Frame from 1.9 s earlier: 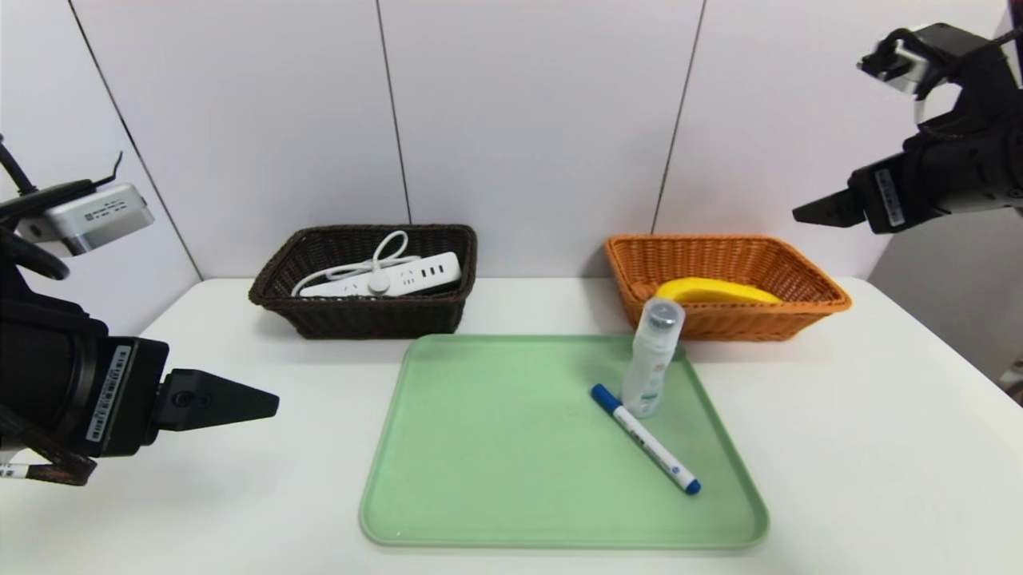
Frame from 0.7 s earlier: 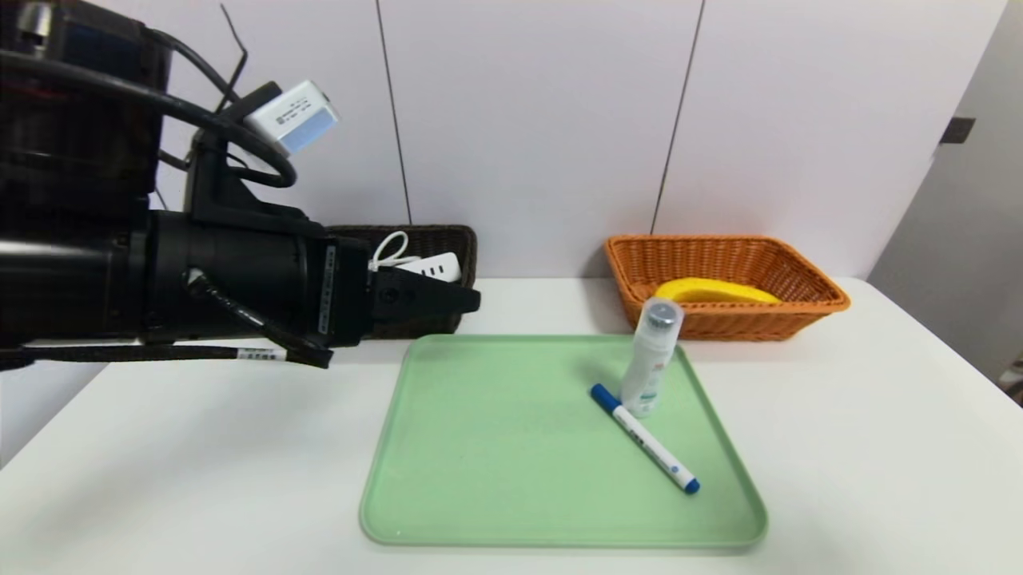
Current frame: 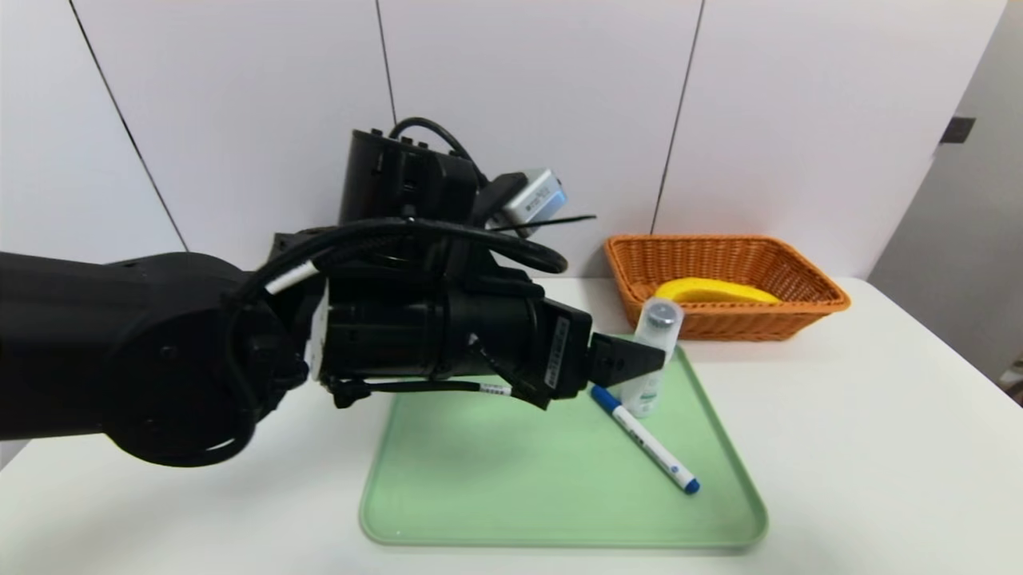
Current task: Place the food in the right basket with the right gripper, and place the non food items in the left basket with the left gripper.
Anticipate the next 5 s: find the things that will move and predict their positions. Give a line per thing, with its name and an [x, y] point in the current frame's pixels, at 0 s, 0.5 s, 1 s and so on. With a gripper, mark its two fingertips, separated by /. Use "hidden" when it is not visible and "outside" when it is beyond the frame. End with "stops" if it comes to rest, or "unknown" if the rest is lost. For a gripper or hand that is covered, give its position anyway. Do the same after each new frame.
small white bottle: [651, 358] [651, 358] [651, 358] [651, 358] [651, 358] [650, 357] [645, 343] [617, 292] [513, 212] [424, 188] [409, 224]
robot's left gripper: [570, 318]/[658, 354] [613, 337]/[689, 396] [610, 343]/[676, 400] [619, 339]/[681, 391] [626, 336]/[686, 386] [641, 341]/[678, 370] [649, 342]/[670, 358] [624, 294]/[646, 307] [511, 203]/[533, 208] [407, 180]/[428, 182] [409, 221]/[428, 223]
robot's right gripper: outside outside outside [1013, 430]/outside [1010, 429]/outside [1002, 428]/outside [1003, 428]/outside [1013, 428]/outside [1021, 425]/outside outside outside

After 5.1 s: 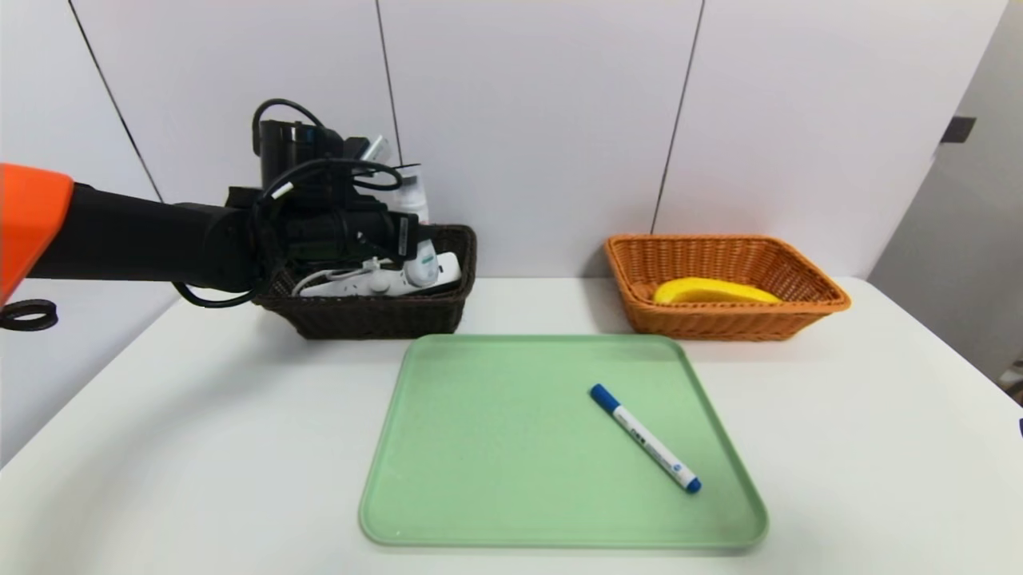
small white bottle: [414, 225] [427, 250] [434, 269] [428, 270] [428, 270] hidden [428, 270] stops
robot's left gripper: [413, 226]/[432, 229] [416, 240]/[440, 244] [402, 219]/[445, 224] [361, 140]/[420, 143] [456, 208]/[528, 225] [533, 327]/[617, 359] [605, 350]/[676, 419] [662, 362]/[699, 451] [649, 376]/[670, 459] [639, 399]/[647, 479] [643, 399]/[652, 475]
robot's right gripper: outside outside outside outside outside outside outside outside [994, 473]/outside [974, 470]/outside [971, 474]/outside

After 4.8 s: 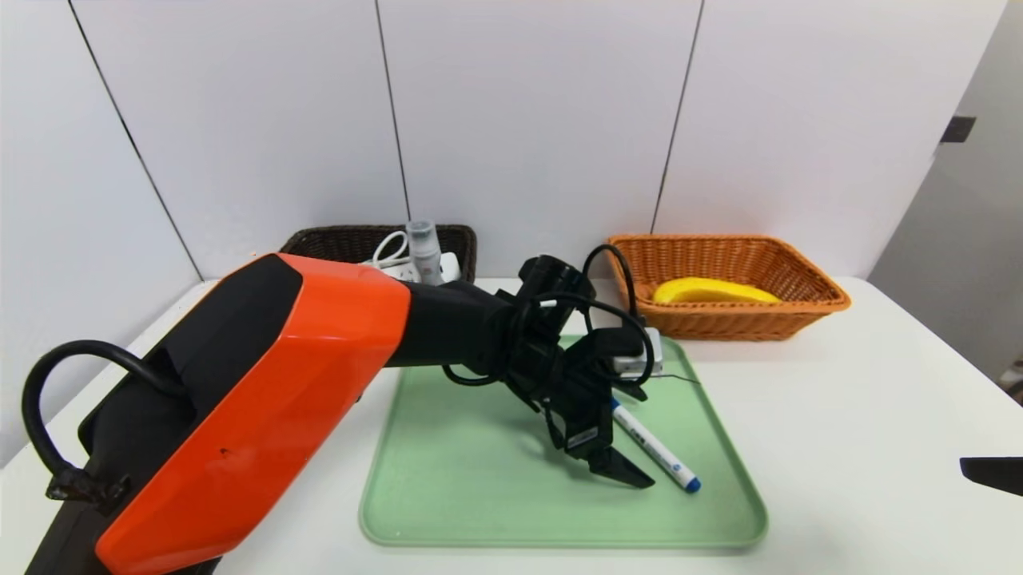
white marker with blue cap: [644, 438] [644, 438] [647, 436] [647, 430] [610, 361] [573, 292] [511, 231] [378, 191] [315, 208] hidden hidden
robot's left gripper: [643, 398]/[651, 476] [643, 402]/[652, 476] [643, 411]/[651, 465] [645, 430]/[647, 438] [641, 415]/[643, 423] [614, 341]/[616, 348] [513, 216]/[517, 221] [382, 185]/[386, 189] [314, 202]/[318, 205] [328, 235]/[332, 238] [333, 237]/[352, 250]
robot's right gripper: [972, 472]/outside [969, 473]/outside [970, 471]/outside [971, 471]/outside [971, 474]/outside [978, 480]/outside [998, 486]/outside [999, 496]/outside [995, 507]/outside [987, 505]/outside [987, 504]/outside

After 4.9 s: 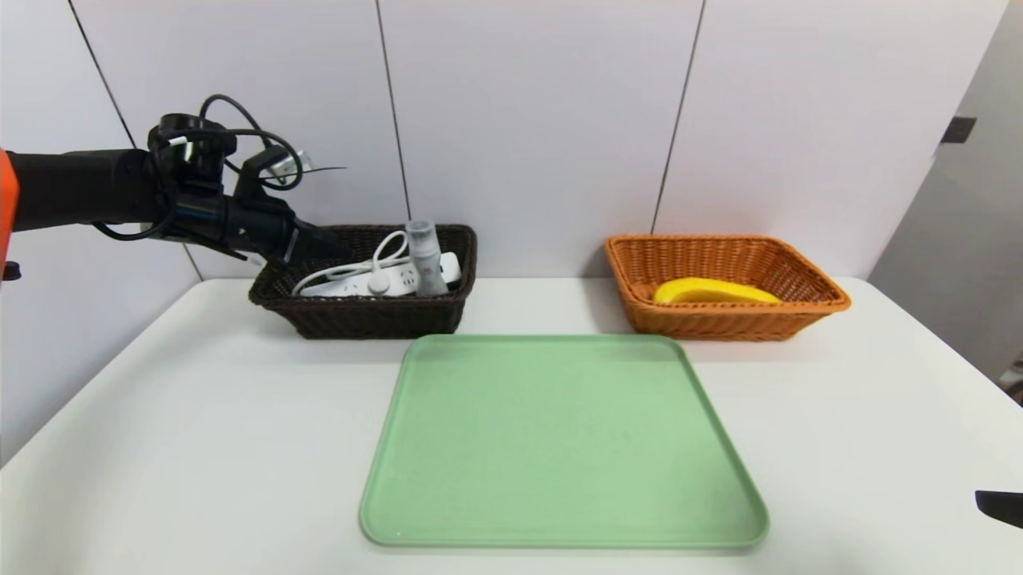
robot's left gripper: [335, 239]/[351, 251] [312, 195]/[344, 206] [209, 214]/[272, 209] [42, 356]/[149, 342] outside/[106, 412] outside/[62, 559] outside outside outside outside outside
robot's right gripper: [987, 505]/outside [989, 493]/outside [1001, 464]/outside outside outside outside outside outside outside outside outside

